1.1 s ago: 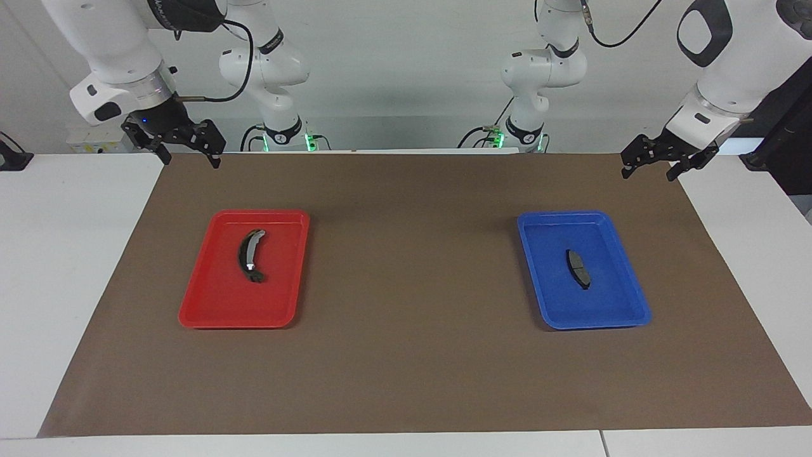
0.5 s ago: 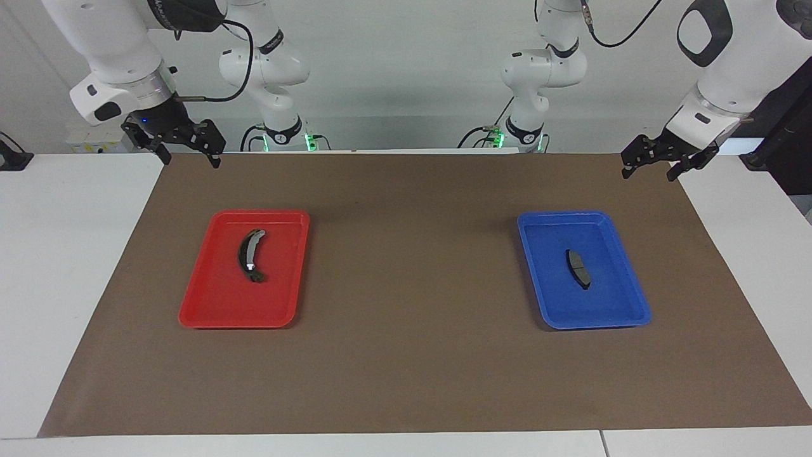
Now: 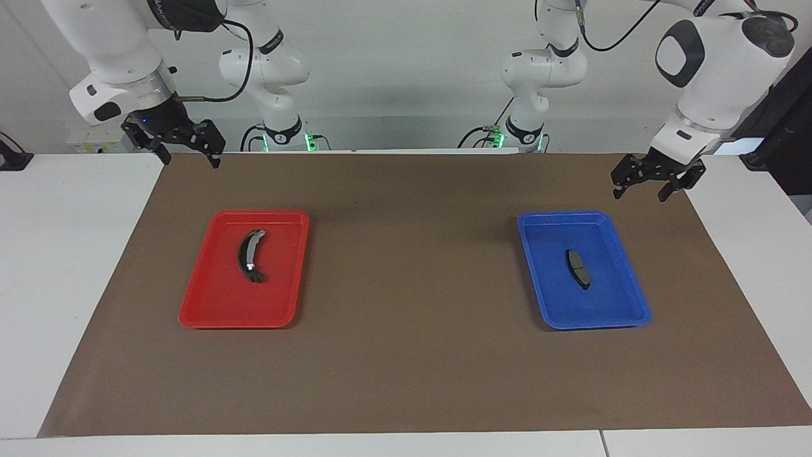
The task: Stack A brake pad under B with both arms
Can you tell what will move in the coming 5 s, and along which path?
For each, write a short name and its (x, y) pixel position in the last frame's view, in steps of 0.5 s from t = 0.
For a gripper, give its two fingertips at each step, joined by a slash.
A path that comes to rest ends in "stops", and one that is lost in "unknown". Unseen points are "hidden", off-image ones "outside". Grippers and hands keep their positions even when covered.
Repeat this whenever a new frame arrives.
flat dark brake pad: (579, 268) (579, 268) (579, 268) (579, 268) (568, 265) (517, 260) (467, 260) (445, 267) stops
curved brake shoe: (251, 255) (251, 255) (251, 255) (251, 255) (251, 255) (251, 255) (251, 255) (251, 254) (272, 251) (315, 246) (373, 248)
robot's left gripper: (623, 193)/(666, 195) (589, 229)/(628, 232) (574, 260)/(609, 262) (572, 269)/(592, 268) (577, 264)/(591, 263) (527, 258)/(542, 258) (456, 259)/(470, 259) (432, 267)/(451, 268) (450, 264)/(484, 263) (518, 258)/(554, 256) (591, 236)/(629, 233)
robot's right gripper: (168, 160)/(213, 164) (168, 160)/(213, 164) (169, 167)/(214, 171) (196, 213)/(237, 213) (225, 249)/(260, 248) (228, 257)/(263, 254) (233, 259)/(262, 256) (240, 259)/(256, 258) (242, 256)/(259, 254) (307, 245)/(324, 245) (374, 249)/(390, 249)

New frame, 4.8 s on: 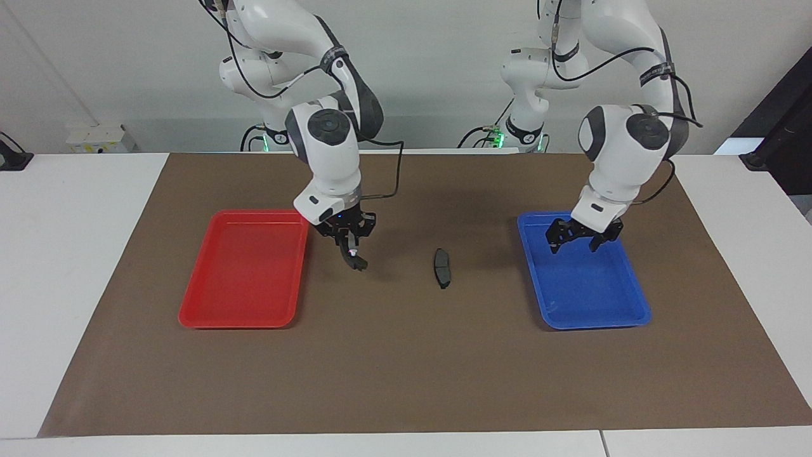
curved brake shoe: (350, 244) (399, 253) (429, 257) (434, 258) (437, 259) stops
robot's left gripper: (558, 250)/(594, 248) (622, 212)/(662, 210) (629, 187)/(671, 186) stops
robot's right gripper: (340, 244)/(357, 244) (397, 257)/(413, 257) (416, 258)/(431, 258) (422, 262)/(437, 262) (423, 263)/(439, 263) (426, 265)/(442, 265) (417, 262)/(451, 261) (360, 258)/(399, 262) (255, 233)/(296, 241) (170, 196)/(212, 203) (151, 160)/(194, 166)

